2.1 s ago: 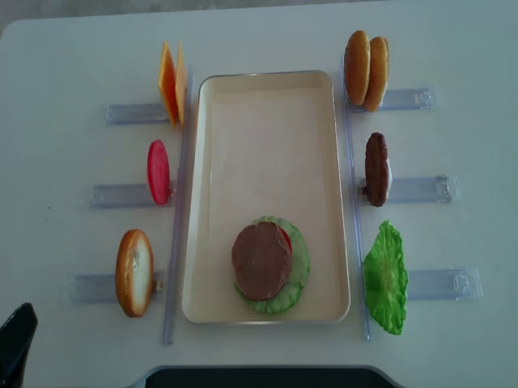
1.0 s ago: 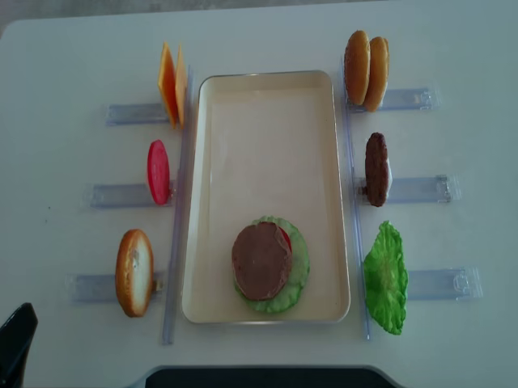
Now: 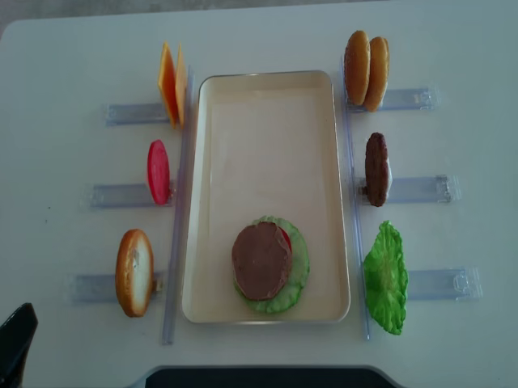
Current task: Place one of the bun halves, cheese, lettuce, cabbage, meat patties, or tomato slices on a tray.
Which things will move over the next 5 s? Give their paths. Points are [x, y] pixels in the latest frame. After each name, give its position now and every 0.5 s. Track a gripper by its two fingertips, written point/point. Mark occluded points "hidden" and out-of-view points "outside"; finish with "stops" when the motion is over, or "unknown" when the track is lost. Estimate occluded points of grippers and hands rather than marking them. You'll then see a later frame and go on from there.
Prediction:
left gripper: [26, 305]/[31, 306] [1, 232]/[7, 234] outside [2, 22]/[44, 7] [12, 17]/[54, 4] [51, 9]/[93, 1] [97, 8]/[137, 1] [113, 12]/[152, 2] [126, 17]/[165, 10] [174, 33]/[213, 28] [191, 42]/[232, 36]

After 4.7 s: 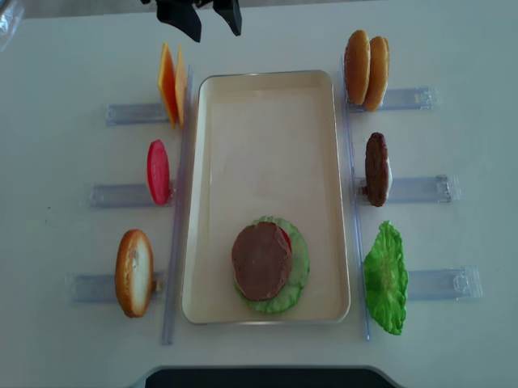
left gripper: [198, 41]/[238, 35] [186, 42]/[226, 36] [151, 36]/[191, 23] [141, 52]/[180, 38] [147, 62]/[185, 49] [155, 69]/[192, 57] [163, 76]/[198, 65] [165, 80]/[195, 72] [164, 84]/[189, 78] [164, 87]/[183, 84] [169, 86]/[181, 85]

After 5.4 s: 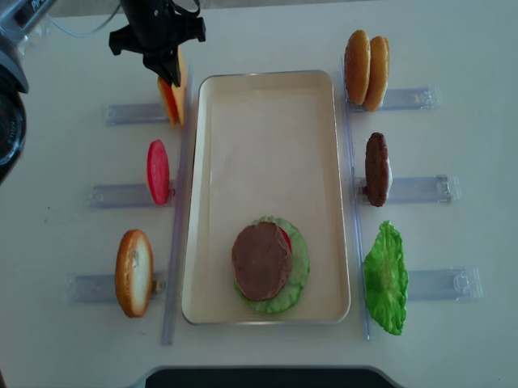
orange cheese slice: [180, 85] [179, 57] [178, 27] [143, 88] [99, 160] [121, 179] [177, 169] [238, 161] [238, 196] [241, 219] [252, 218]
left gripper: [172, 85]/[179, 86] [169, 52]/[176, 53] [168, 23]/[175, 23] [133, 88]/[136, 90] [90, 161]/[88, 166] [110, 183]/[107, 188] [162, 178]/[158, 182] [216, 173]/[212, 177] [219, 205]/[215, 209] [226, 224]/[222, 228] [237, 221]/[233, 225]

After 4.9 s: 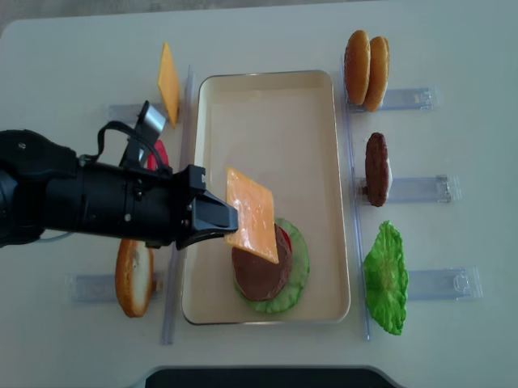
orange cheese slice: [251, 216] [255, 225] [259, 235] [263, 236] [266, 233] [269, 230] [271, 236] [270, 251] [267, 250] [265, 249] [263, 252]
left gripper: [236, 219]/[232, 223] [241, 228]/[236, 233] [245, 238]/[240, 242] [249, 240]/[244, 244] [252, 238]/[247, 242] [255, 236]/[251, 240] [256, 241]/[252, 245] [256, 254]/[251, 258] [253, 254]/[248, 258] [249, 253]/[245, 257] [248, 255]/[239, 262]

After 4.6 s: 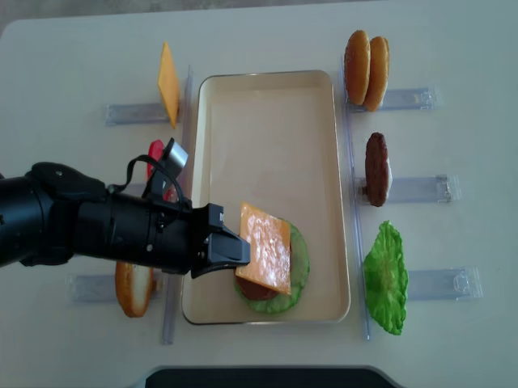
orange cheese slice: [265, 249] [262, 253] [260, 256] [259, 259] stops
left gripper: [248, 253]/[244, 257] [248, 255]/[237, 264] [248, 257]/[230, 271] [242, 236]/[222, 253] [234, 206]/[213, 226] [221, 171]/[199, 190] [204, 129]/[180, 146] [108, 88]/[72, 91] [37, 83]/[22, 85] outside outside

